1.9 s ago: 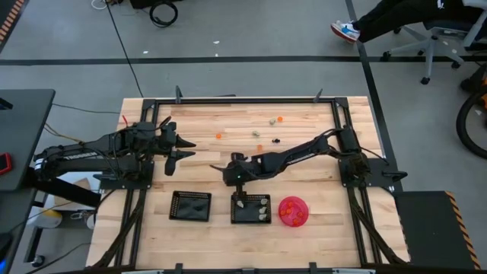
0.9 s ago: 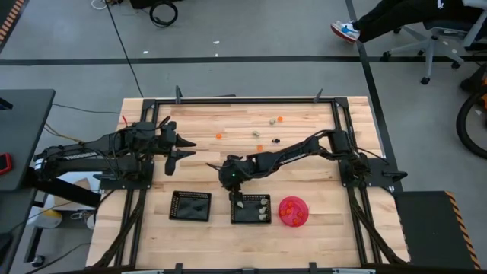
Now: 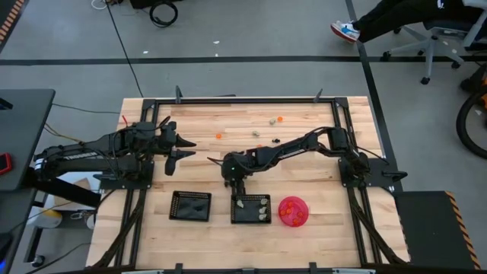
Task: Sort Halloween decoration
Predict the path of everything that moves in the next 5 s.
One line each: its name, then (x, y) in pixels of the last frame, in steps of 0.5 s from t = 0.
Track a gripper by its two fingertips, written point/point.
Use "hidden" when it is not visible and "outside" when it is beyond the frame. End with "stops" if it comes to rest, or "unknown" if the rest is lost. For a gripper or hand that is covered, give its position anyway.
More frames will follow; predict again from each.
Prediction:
black toy spider: hidden (224, 180) hidden hidden hidden hidden hidden hidden hidden (202, 206) (202, 206)
robot's right gripper: (228, 184)/(228, 175) (226, 174)/(227, 165) (223, 183)/(223, 174) (223, 181)/(224, 172) (222, 184)/(223, 175) (222, 182)/(224, 173) (225, 182)/(225, 178) (222, 179)/(222, 178) (207, 197)/(206, 195) (206, 203)/(205, 200) (205, 204)/(204, 198)

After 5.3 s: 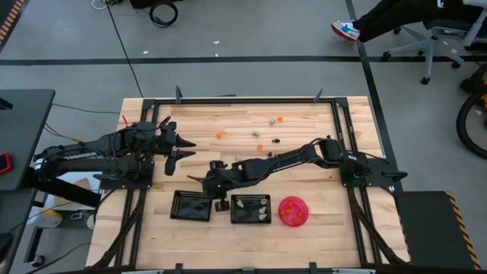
robot's right gripper: (207, 193)/(206, 186) (227, 181)/(226, 174) (236, 179)/(236, 171) (239, 182)/(240, 172) (239, 180)/(240, 176) (234, 177)/(234, 175) (215, 188)/(215, 186) (203, 201)/(203, 199) (204, 202)/(203, 196) (220, 176)/(220, 170) (235, 162)/(236, 155)

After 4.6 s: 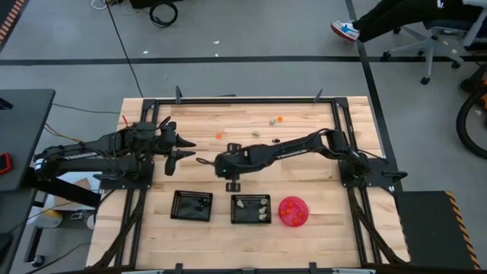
robot's right gripper: (225, 171)/(225, 166) (236, 161)/(237, 153) (238, 162)/(240, 151) (237, 162)/(239, 154) (238, 162)/(239, 158) (235, 173)/(235, 168) (241, 201)/(240, 197) (245, 211)/(244, 206) (244, 213)/(243, 206) (244, 201)/(243, 194) (251, 177)/(252, 169)

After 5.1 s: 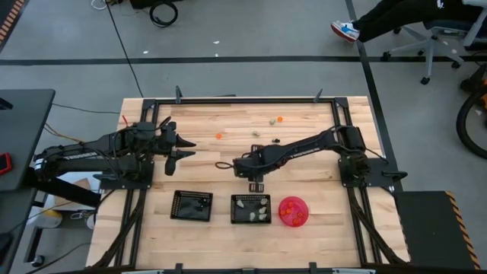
robot's right gripper: (252, 175)/(253, 167) (253, 172)/(254, 162) (253, 173)/(253, 165) (253, 173)/(253, 168) (251, 180)/(251, 176) (277, 190)/(277, 185) (284, 204)/(285, 199) (291, 211)/(292, 206) (292, 213)/(293, 206) (289, 189)/(290, 182) (275, 163)/(276, 157)

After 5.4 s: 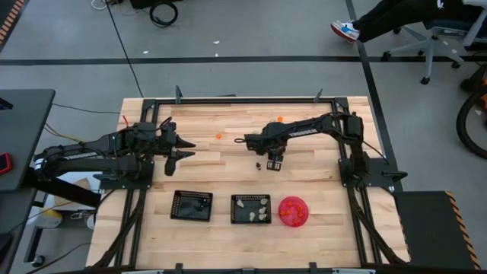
robot's right gripper: (278, 157)/(279, 150) (277, 160)/(278, 154) (277, 159)/(277, 158) (259, 169)/(259, 167) (224, 190)/(223, 188) (203, 199)/(202, 196) (203, 198)/(202, 195) (202, 201)/(201, 199) (200, 204)/(200, 202) (201, 203)/(201, 196) (230, 166)/(232, 159)

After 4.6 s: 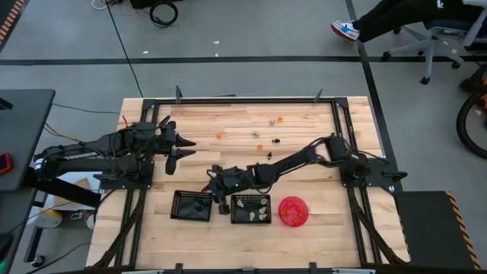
robot's right gripper: (202, 199)/(201, 191) (237, 161)/(239, 155) (257, 149)/(261, 144) (257, 145)/(263, 139) (256, 149)/(261, 143) (257, 151)/(261, 146) (262, 154)/(264, 151) (265, 172)/(266, 168) (279, 202)/(279, 199) (287, 214)/(288, 211) (288, 212)/(290, 207)

